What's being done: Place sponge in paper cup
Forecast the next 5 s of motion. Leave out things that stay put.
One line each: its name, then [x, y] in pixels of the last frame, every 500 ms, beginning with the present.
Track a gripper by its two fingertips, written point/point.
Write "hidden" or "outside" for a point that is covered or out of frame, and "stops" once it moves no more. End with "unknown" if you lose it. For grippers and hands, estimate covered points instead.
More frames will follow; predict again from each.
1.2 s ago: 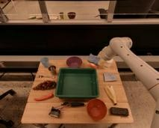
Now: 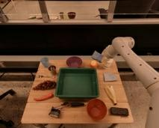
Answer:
blue sponge: [98, 57] [101, 55] [104, 55] [106, 55] [108, 54] [108, 55] [107, 55] [107, 55] [107, 55] stops
robot's right gripper: [102, 57]/[102, 56] [106, 56]/[106, 55] [109, 57]/[109, 54] [110, 57]/[110, 53] [112, 57]/[112, 53] [112, 58]/[113, 53] [112, 58]/[112, 53] [112, 57]/[112, 53] [111, 57]/[112, 53] [111, 60]/[111, 50] [110, 61]/[111, 49]

